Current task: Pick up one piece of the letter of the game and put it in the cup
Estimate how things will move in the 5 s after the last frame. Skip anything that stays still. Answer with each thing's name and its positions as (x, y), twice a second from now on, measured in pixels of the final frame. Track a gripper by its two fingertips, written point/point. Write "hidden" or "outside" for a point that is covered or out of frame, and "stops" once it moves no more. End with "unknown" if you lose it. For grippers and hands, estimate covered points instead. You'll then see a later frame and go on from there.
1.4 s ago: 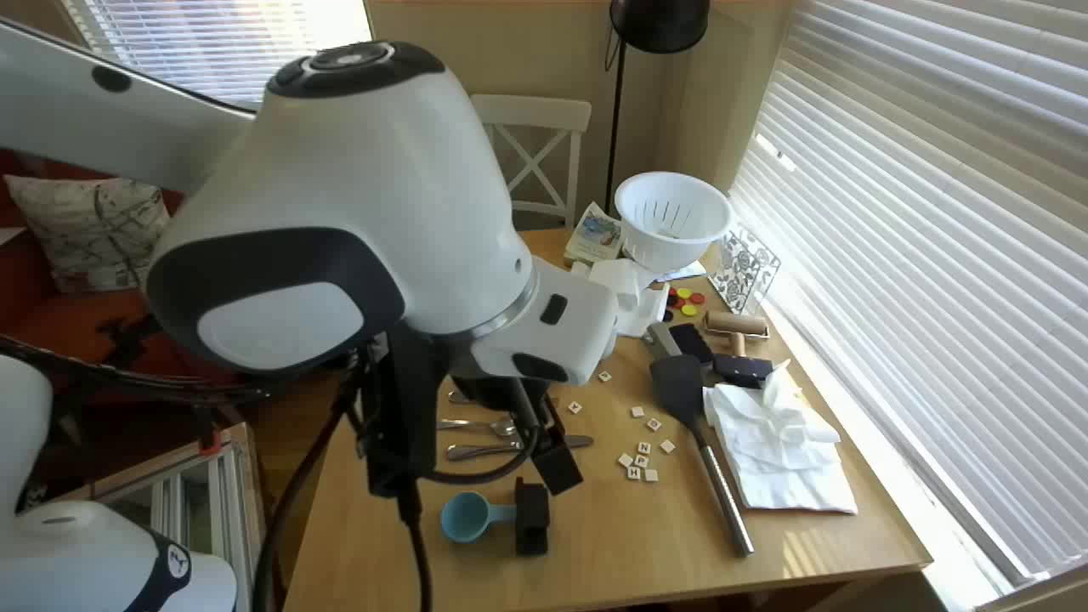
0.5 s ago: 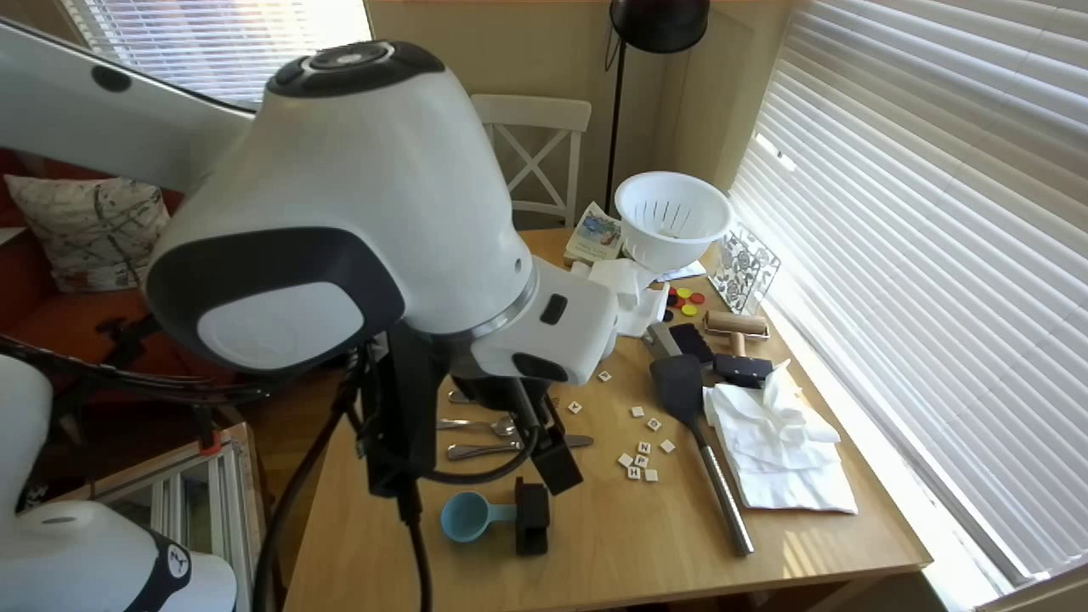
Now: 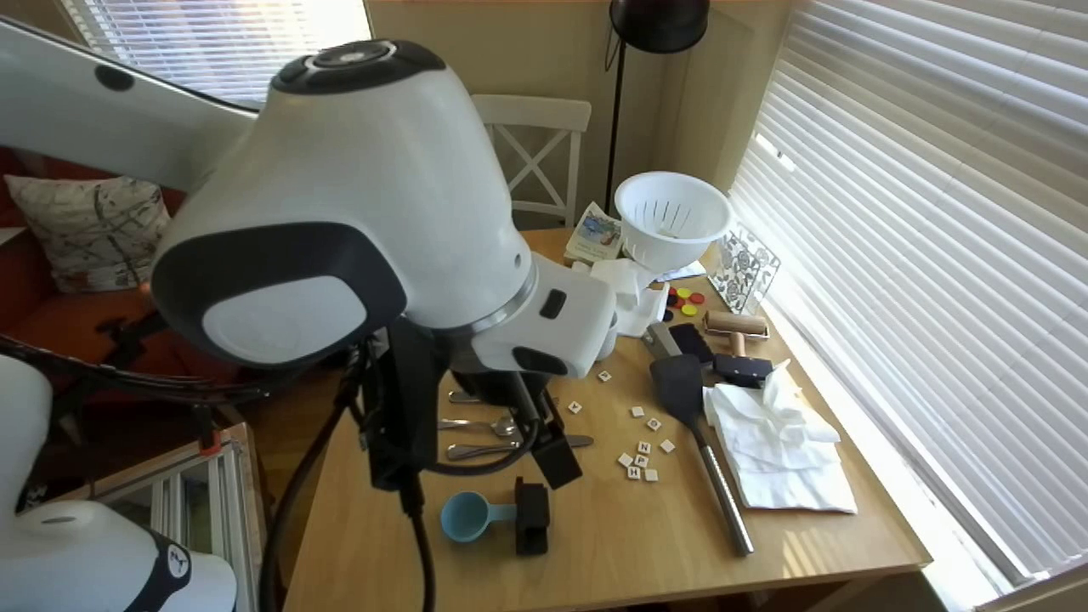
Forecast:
gripper: (566, 474)/(534, 403) (574, 400)/(533, 355) (593, 387)/(552, 349) (599, 394)/(562, 352) (638, 397)/(605, 357) (659, 423)/(629, 382) (661, 424)/(632, 383) (644, 435)/(623, 392) (649, 448)/(641, 401) (649, 469)/(648, 422) (651, 471)/(649, 424)

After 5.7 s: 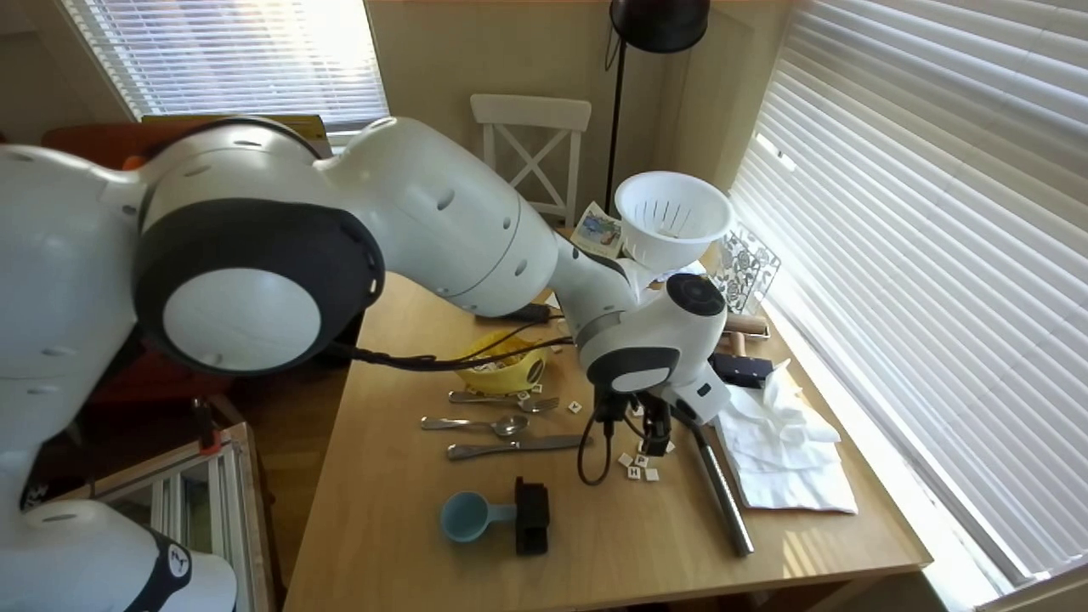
gripper: (648, 451)/(645, 406) (646, 454)/(646, 408) (649, 461)/(651, 414) (655, 472)/(657, 425) (654, 470)/(655, 422) (643, 469)/(643, 423) (642, 445)/(641, 424) (647, 452)/(647, 431) (646, 452)/(647, 439) stops

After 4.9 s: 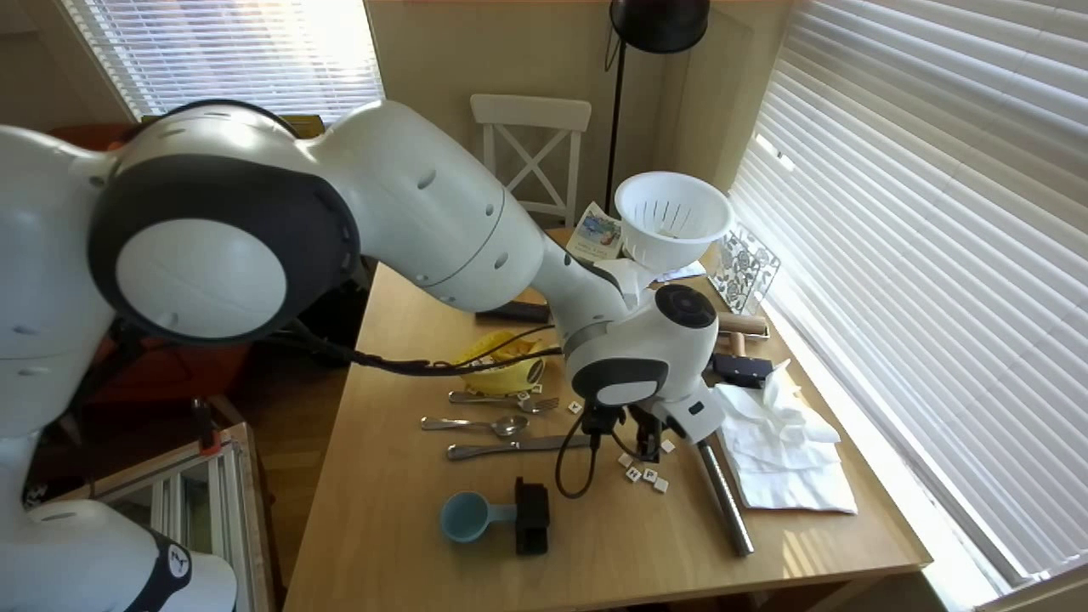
gripper: (642, 458)/(643, 441) (640, 460)/(641, 442) (640, 455)/(640, 445) (637, 434)/(635, 423) (588, 384)/(583, 375) (554, 307)/(546, 301) (577, 271)/(568, 267) (595, 308)/(586, 304) (598, 316)/(588, 311) (614, 314)/(584, 300) (621, 299)/(580, 280)

